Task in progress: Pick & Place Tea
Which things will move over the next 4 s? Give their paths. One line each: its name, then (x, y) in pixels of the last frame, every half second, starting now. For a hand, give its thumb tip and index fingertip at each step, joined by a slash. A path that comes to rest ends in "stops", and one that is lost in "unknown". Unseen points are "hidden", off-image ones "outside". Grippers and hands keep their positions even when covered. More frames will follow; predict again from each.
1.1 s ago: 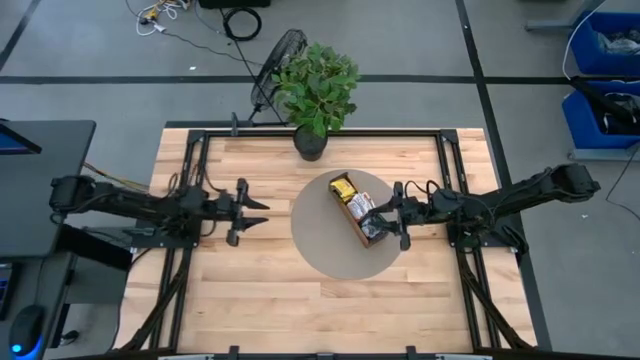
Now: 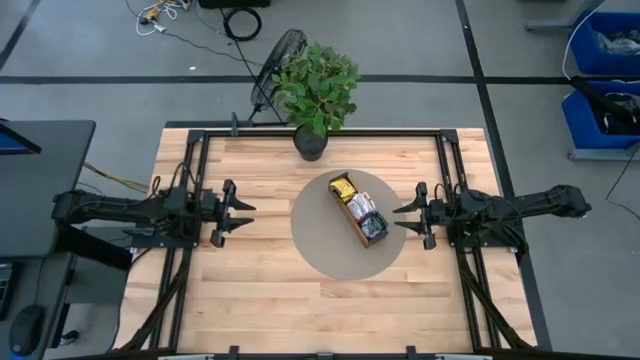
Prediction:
human hand: outside outside outside outside outside outside (0, 342)/(3, 326) (0, 334)/(13, 318) (0, 328)/(20, 313)

